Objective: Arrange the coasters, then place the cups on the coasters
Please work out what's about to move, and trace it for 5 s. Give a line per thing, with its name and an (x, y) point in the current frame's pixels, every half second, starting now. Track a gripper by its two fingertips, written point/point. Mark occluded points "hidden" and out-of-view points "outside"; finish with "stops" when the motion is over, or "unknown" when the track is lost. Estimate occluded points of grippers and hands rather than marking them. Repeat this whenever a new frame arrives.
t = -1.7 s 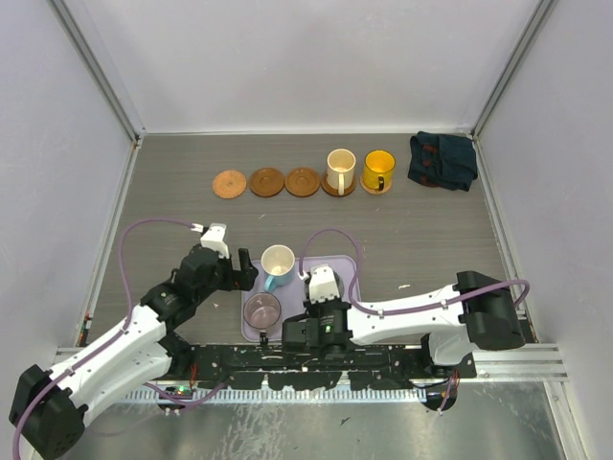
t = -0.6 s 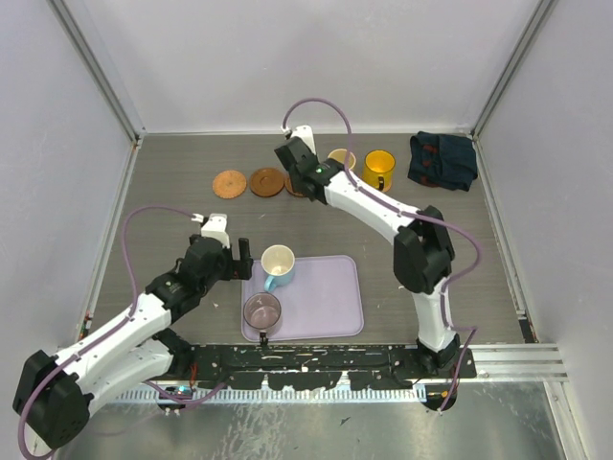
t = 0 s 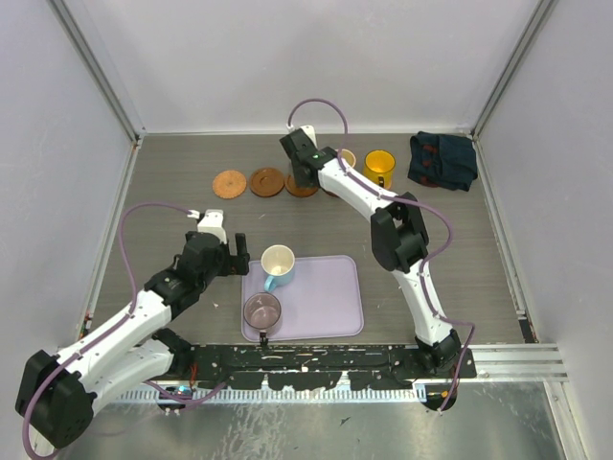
robot's left gripper: (215, 253)/(248, 254) (215, 253)/(248, 255) (216, 254)/(248, 256) (217, 255)/(249, 257) (217, 255)/(249, 257) (217, 255)/(249, 257) (217, 254)/(249, 255) (217, 253)/(249, 255) (221, 252)/(252, 255) (242, 260)/(270, 269) (252, 270)/(277, 282)
robot's right gripper: (304, 182)/(309, 181) (301, 181)/(307, 180) (301, 185)/(307, 184) (301, 188)/(306, 187) (301, 188)/(306, 187) (299, 191)/(308, 189) (293, 193)/(308, 190) (291, 195)/(307, 192) (294, 196)/(310, 193) (309, 188)/(327, 186) (329, 195)/(348, 194)

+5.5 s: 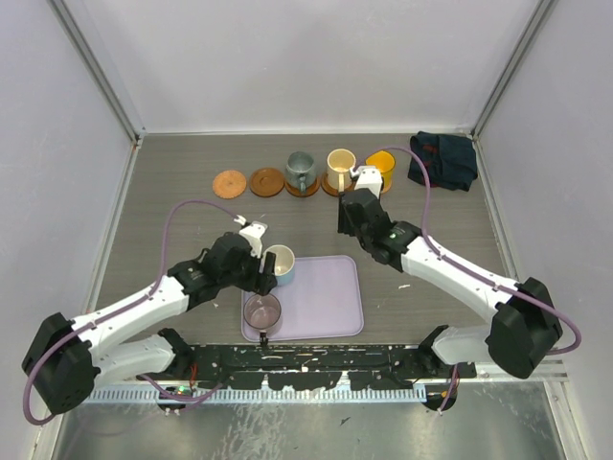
light blue mug: (278, 265) (280, 262) (274, 256) (271, 230) (266, 200) (263, 189) (263, 177) (258, 169) (262, 165) (263, 168) (263, 170)
translucent purple mug: (262, 314) (262, 314) (262, 314) (262, 314) (262, 314) (251, 299) stops
robot's left gripper: (256, 274)/(276, 282) (270, 278)/(274, 279) (264, 269)/(268, 271) (262, 244)/(267, 246) (258, 216)/(263, 217) (255, 205)/(259, 206) (257, 191)/(261, 191) (254, 182)/(258, 182) (259, 178)/(263, 179) stops
robot's right gripper: (343, 216)/(359, 215) (345, 235)/(360, 234) (345, 251)/(356, 250) (346, 257)/(353, 256) (351, 260)/(354, 260) (351, 261)/(353, 261) (350, 262)/(356, 261) (343, 245)/(350, 244) stops

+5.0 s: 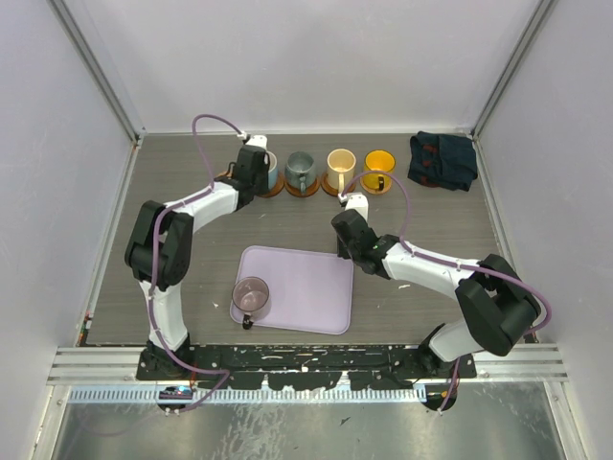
robot's left gripper: (260, 183)/(264, 183) (260, 183)/(264, 183) (259, 176)/(268, 177) (259, 178)/(268, 178) (259, 181)/(268, 181) (261, 181)/(270, 181) (248, 189)/(270, 189) (236, 202)/(261, 202) (246, 239)/(272, 244) (240, 262)/(266, 267) (241, 278)/(267, 287)
robot's right gripper: (341, 244)/(348, 243) (340, 244)/(346, 244) (339, 244)/(345, 243) (339, 245)/(345, 244) (339, 247)/(344, 246) (339, 249)/(345, 248) (343, 255)/(349, 254) (339, 280)/(355, 278) (343, 289)/(352, 288) (350, 290)/(357, 290) (357, 288)/(364, 288)

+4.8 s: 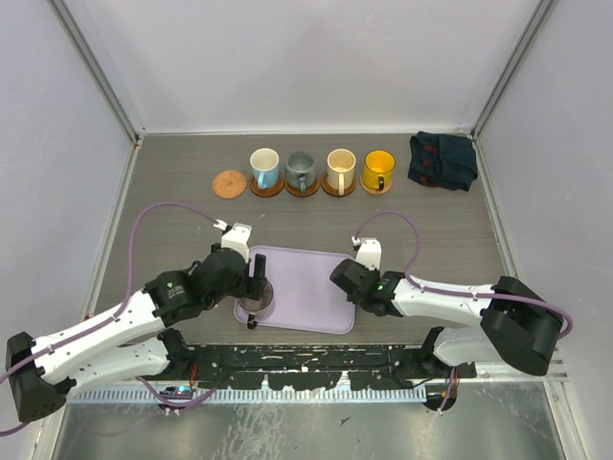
translucent purple mug: (256, 299) (260, 298) (260, 298) (260, 298) (260, 297) (262, 294) (262, 290) (262, 265) (237, 230) (223, 200) (224, 179)
robot's left gripper: (240, 272)/(266, 280) (235, 293)/(260, 302) (246, 309)/(270, 321) (246, 315)/(267, 324) (249, 315)/(262, 319) (253, 313)/(259, 315) (253, 309)/(257, 311) (256, 283)/(260, 285) (226, 247)/(231, 248) (216, 219)/(220, 218) (220, 191)/(224, 190)
robot's right gripper: (355, 289)/(362, 289) (358, 288)/(366, 288) (358, 288)/(366, 288) (358, 288)/(366, 288) (358, 288)/(366, 288) (358, 288)/(366, 288) (364, 291)/(376, 291) (366, 274)/(373, 274) (339, 240)/(341, 240) (318, 236)/(319, 236) (312, 243)/(313, 243)

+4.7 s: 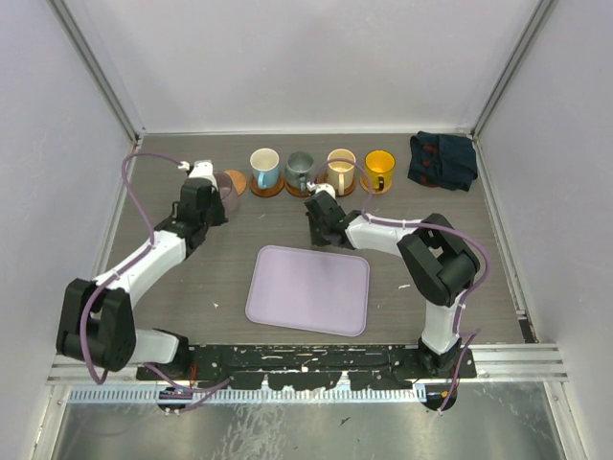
translucent purple mug: (221, 192) (226, 172) stops
robot's left gripper: (217, 209)/(221, 208) (223, 187)/(227, 187) (225, 190)/(229, 190) (223, 190)/(227, 190) (222, 191)/(226, 191) (223, 187)/(227, 186) (223, 187)/(228, 187) (224, 188)/(228, 187) (220, 187)/(229, 186) (216, 188)/(231, 186) (214, 192)/(228, 190)
robot's right gripper: (315, 239)/(316, 239) (309, 244)/(310, 244) (304, 249)/(305, 248) (301, 251)/(302, 251) stops

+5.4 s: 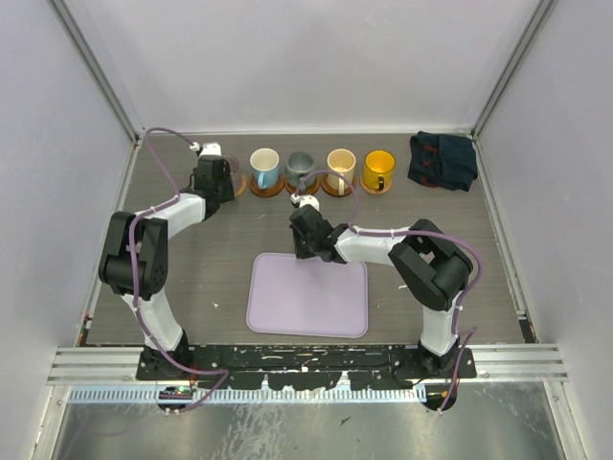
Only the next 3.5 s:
robot's left gripper: (212, 192)/(226, 190) (208, 192)/(234, 188) (198, 172)/(230, 166) (192, 184)/(225, 177) (185, 186)/(218, 179) (174, 198)/(209, 188) (167, 212)/(202, 201) (152, 227)/(187, 212)
robot's right gripper: (297, 251)/(297, 251) (297, 251)/(298, 251) (298, 251)/(299, 251) (295, 256)/(296, 256) (305, 250)/(306, 249) (369, 213)/(373, 213) (416, 210)/(425, 214) (433, 216)/(447, 225)

